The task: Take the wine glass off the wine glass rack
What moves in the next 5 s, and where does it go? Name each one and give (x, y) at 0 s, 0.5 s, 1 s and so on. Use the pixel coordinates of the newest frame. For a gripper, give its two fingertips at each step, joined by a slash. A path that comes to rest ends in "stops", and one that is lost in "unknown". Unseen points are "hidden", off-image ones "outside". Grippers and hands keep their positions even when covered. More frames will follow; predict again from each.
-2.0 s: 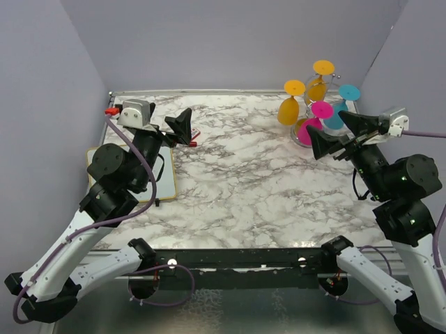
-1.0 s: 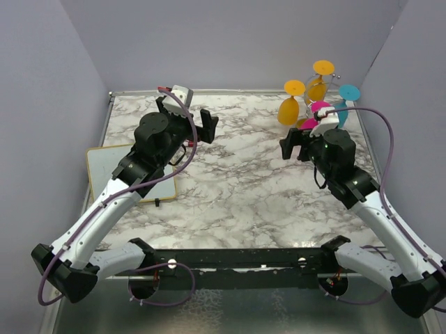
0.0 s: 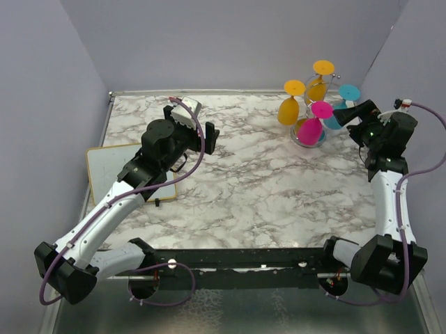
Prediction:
pink wine glass: (313, 126) (313, 126) (313, 126) (313, 126) (314, 126) (314, 126) (314, 126) (315, 123) (318, 128) (323, 136) (312, 143)
robot's left gripper: (193, 119)/(219, 130) (198, 122)/(223, 133) (200, 123)/(224, 134) (200, 123)/(225, 135) (201, 123)/(225, 135) (202, 124)/(226, 136) (202, 124)/(226, 136) stops
robot's right gripper: (334, 111)/(347, 126) (326, 114)/(327, 127) (326, 115)/(325, 124) (323, 117)/(322, 122) (323, 116)/(322, 120) (324, 116)/(323, 119) (324, 117)/(324, 118) (325, 116)/(325, 117) (328, 117)/(327, 118) (331, 123)/(330, 124) (320, 135)/(320, 136)

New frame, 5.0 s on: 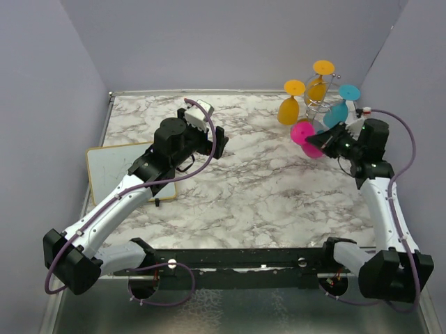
pink wine glass: (311, 143) (247, 153) (234, 145) (226, 154) (230, 145) (231, 142) (231, 142) (231, 142) (229, 139) (227, 129) (231, 115)
robot's left gripper: (205, 126)/(229, 138) (169, 127)/(198, 131) (163, 134)/(191, 136) (187, 126)/(212, 132) (203, 142)/(226, 144) (222, 145)/(242, 148) (225, 138)/(245, 143) (225, 135)/(245, 140) (223, 132)/(242, 137) (213, 123)/(233, 128) (222, 108)/(241, 114)
robot's right gripper: (306, 139)/(307, 139) (234, 176)/(235, 175) (243, 164)/(243, 162) (241, 184)/(241, 183) (242, 175)/(242, 174) (242, 174)/(242, 174) (241, 175)/(242, 174) (242, 175)/(242, 174) (241, 177)/(242, 172) (244, 175)/(261, 149) (272, 146)/(301, 138)

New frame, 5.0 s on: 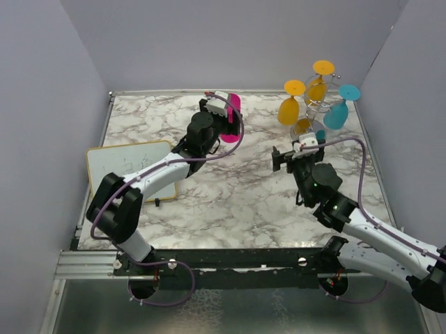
pink wine glass: (231, 115) (229, 113) (222, 107) stops
robot's left gripper: (221, 108)/(241, 114) (220, 104)/(238, 110) (213, 101)/(231, 105) (213, 102)/(231, 106) (211, 106)/(232, 111) (204, 112)/(225, 115) (199, 125)/(220, 125) (198, 104)/(221, 109) (193, 113)/(217, 121) (206, 120)/(229, 131) (209, 124)/(232, 136)
robot's right gripper: (272, 147)/(301, 138) (266, 151)/(293, 145) (268, 148)/(295, 142) (268, 148)/(295, 142) (269, 147)/(296, 141) (270, 146)/(297, 140) (285, 142)/(313, 136) (286, 112)/(318, 110) (298, 92)/(323, 99) (345, 98)/(356, 113) (350, 99)/(351, 111)

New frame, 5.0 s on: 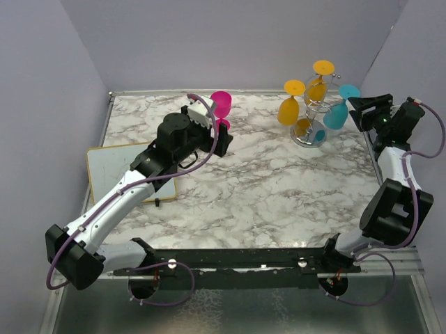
blue wine glass: (339, 111) (339, 111) (340, 111) (341, 111) (339, 111) (341, 110) (344, 108) (345, 105) (351, 103) (355, 102) (371, 103)
robot's right gripper: (350, 99)/(350, 111) (349, 99)/(348, 107) (344, 95)/(343, 102) (345, 95)/(344, 101) (348, 96)/(346, 101) (348, 97)/(347, 100) (349, 97)/(348, 97) (353, 92)/(352, 93) (360, 90)/(360, 90) (363, 91)/(362, 92) (373, 91)/(373, 92)

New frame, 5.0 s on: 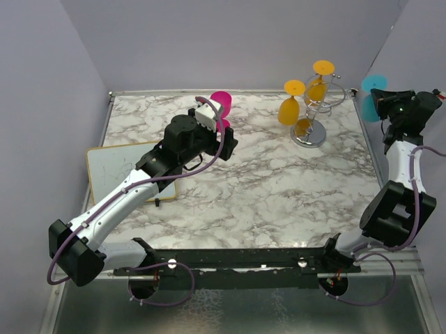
blue wine glass: (371, 103) (359, 47) (293, 71) (245, 131) (226, 161) (228, 164) (231, 163) (234, 162) (232, 164) (228, 158) (215, 145)
robot's left gripper: (215, 128)/(238, 141) (215, 128)/(238, 140) (204, 139)/(228, 145) (184, 135)/(210, 137) (193, 138)/(219, 142) (193, 122)/(220, 128) (202, 139)/(221, 146) (213, 148)/(225, 153) (221, 156)/(222, 156) (215, 147)/(215, 147) (199, 137)/(200, 137)
robot's right gripper: (373, 91)/(373, 92) (345, 61)/(346, 61) (285, 103)/(286, 102) (242, 180)/(242, 179) (235, 192)/(235, 191) (241, 196)/(241, 195) (249, 187)/(249, 186) (254, 183)/(253, 183) (255, 182)/(254, 181) (254, 188)/(252, 176) (252, 167)/(271, 146)

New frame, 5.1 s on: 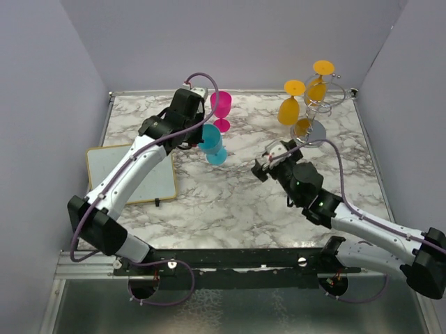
blue wine glass: (212, 142) (219, 136) (220, 129) (218, 127) stops
robot's left gripper: (200, 136)/(200, 136) (209, 131)/(210, 131) (207, 122)/(207, 122) (208, 120)/(210, 120) (202, 119)/(214, 121) (197, 116)/(214, 118) (192, 110)/(214, 116) (195, 119)/(216, 126) stops
robot's right gripper: (256, 158)/(280, 141) (262, 144)/(287, 137) (264, 141)/(289, 134) (265, 141)/(290, 134) (269, 136)/(295, 128) (275, 133)/(301, 125) (287, 123)/(316, 114) (269, 108)/(290, 101) (274, 100)/(285, 92) (276, 87)/(285, 79) (281, 88)/(288, 80)

